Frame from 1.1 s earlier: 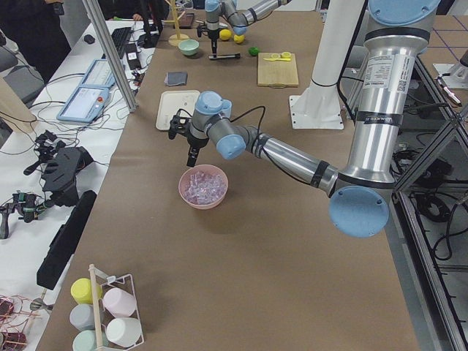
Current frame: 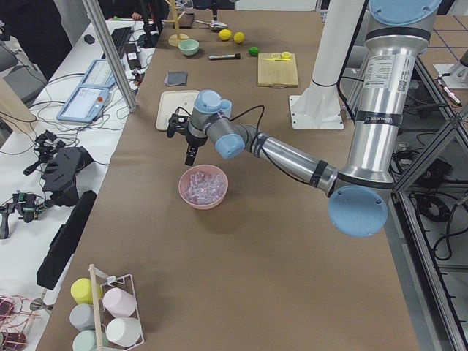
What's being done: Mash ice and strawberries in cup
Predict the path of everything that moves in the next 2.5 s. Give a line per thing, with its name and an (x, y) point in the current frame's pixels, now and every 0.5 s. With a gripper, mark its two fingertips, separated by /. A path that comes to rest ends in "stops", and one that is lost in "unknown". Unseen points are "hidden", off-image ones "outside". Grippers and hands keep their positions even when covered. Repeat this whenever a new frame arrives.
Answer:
robot's left gripper: (188, 164)/(193, 145) (179, 172)/(185, 154) (174, 185)/(179, 164) (171, 229)/(180, 203) (189, 253)/(197, 225) (191, 258)/(197, 230)
robot's right gripper: (215, 21)/(215, 16) (228, 6)/(228, 0) (234, 7)/(234, 1) (237, 7)/(237, 1) stops

